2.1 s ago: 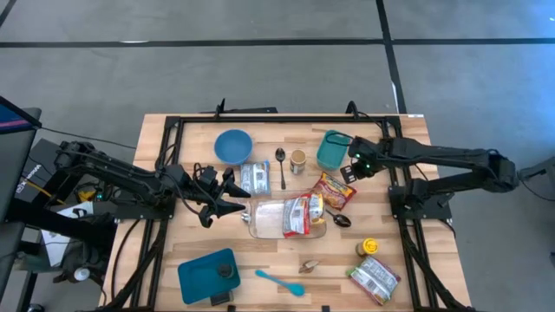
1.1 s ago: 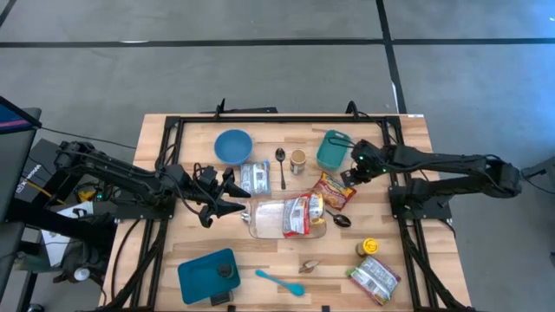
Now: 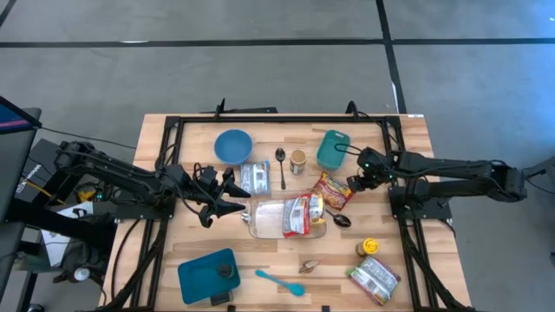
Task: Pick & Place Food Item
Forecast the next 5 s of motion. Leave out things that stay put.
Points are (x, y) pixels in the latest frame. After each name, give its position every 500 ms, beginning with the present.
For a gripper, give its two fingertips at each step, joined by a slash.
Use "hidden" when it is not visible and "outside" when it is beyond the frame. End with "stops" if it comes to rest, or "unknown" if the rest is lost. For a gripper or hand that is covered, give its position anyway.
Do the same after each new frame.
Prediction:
red and orange snack bag: (334, 191) (332, 192) (330, 191) (328, 191) (328, 190) (327, 190) (327, 188) (331, 183) (340, 177) (343, 178) (340, 186)
robot's right gripper: (352, 188)/(357, 186) (348, 191)/(353, 190) (345, 191)/(349, 190) (343, 192)/(347, 190) (345, 191)/(345, 191) (345, 191)/(345, 191) (341, 185)/(341, 185) (341, 178)/(341, 178) (345, 172)/(345, 172) (347, 172)/(347, 172) (347, 181)/(347, 181)

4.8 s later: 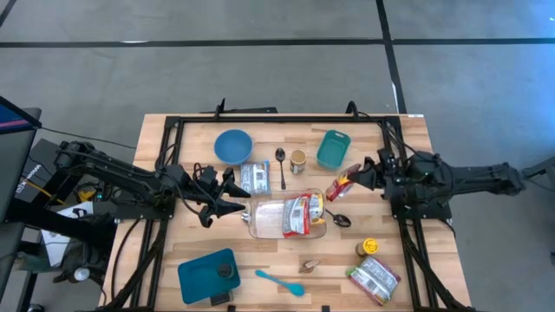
red and orange snack bag: (343, 183) (336, 192) (313, 201) (293, 210) (283, 214) (280, 215) stops
robot's right gripper: (347, 177)/(347, 177) (340, 186)/(340, 186) (316, 196)/(316, 196) (295, 205)/(295, 205) (283, 212)/(283, 212) (282, 213)/(282, 213) (286, 212)/(286, 212) (289, 221)/(289, 221) stops

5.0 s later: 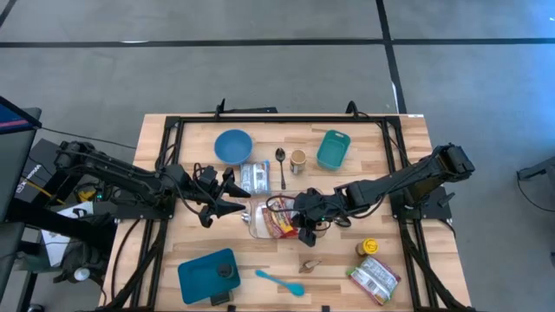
robot's right gripper: (291, 224)/(292, 221) (292, 219)/(293, 216) (298, 205)/(298, 205) (307, 195)/(307, 195) (306, 212)/(306, 212) (301, 215)/(301, 215) (291, 226)/(291, 226) (285, 246)/(285, 246) (284, 236)/(284, 236) (282, 225)/(282, 225) (282, 224)/(282, 224)

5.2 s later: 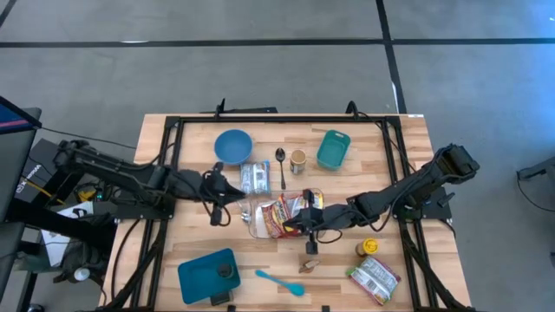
robot's left gripper: (245, 195)/(246, 197) (242, 194)/(242, 194) (239, 187)/(239, 187) (234, 184)/(234, 191) (237, 182)/(237, 193) (237, 182)/(237, 193) (243, 186)/(242, 197) (245, 187)/(245, 196) (245, 189)/(245, 194) stops

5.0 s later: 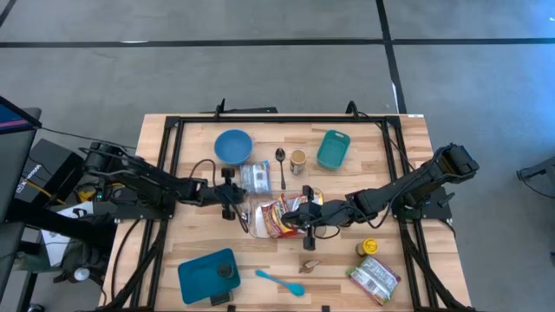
blue and silver snack bag: (255, 178) (256, 179) (257, 181) (255, 181) (255, 185) (255, 192) (258, 196) (261, 198) (263, 199) stops
robot's left gripper: (245, 190)/(245, 190) (247, 182)/(247, 182) (245, 175)/(245, 175) (243, 173)/(243, 173) (244, 177)/(244, 177) (244, 181)/(244, 181) (247, 187)/(247, 187) (249, 189)/(249, 189) (249, 188)/(249, 188) (254, 191)/(254, 191) (254, 191)/(254, 191)
robot's right gripper: (282, 220)/(282, 220) (282, 220)/(282, 220) (282, 219)/(282, 219) (282, 213)/(282, 213) (284, 202)/(284, 202) (283, 198)/(283, 198) (281, 197)/(281, 197) (278, 206)/(280, 198) stops

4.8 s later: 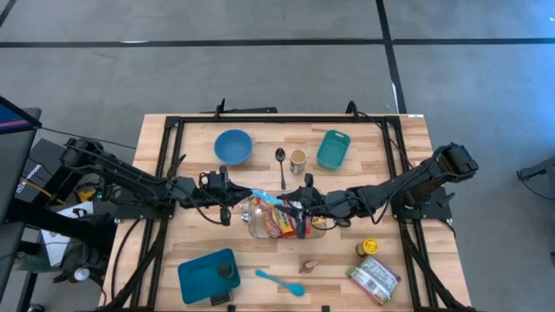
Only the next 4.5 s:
blue and silver snack bag: (265, 201) (265, 201) (266, 202) (274, 205) (279, 209) (277, 211) (275, 213) (273, 215) stops
robot's left gripper: (254, 192)/(254, 192) (254, 193)/(254, 193) (255, 193)/(255, 195) (255, 194)/(254, 203) (251, 189)/(250, 200) stops
robot's right gripper: (276, 205)/(277, 198) (277, 202)/(277, 202) (277, 205)/(277, 205) (283, 207)/(283, 207) (288, 208)/(288, 208) (284, 213)/(284, 213) (284, 215)/(284, 215) (283, 217)/(283, 217) (271, 218)/(271, 218) (275, 206)/(275, 206)

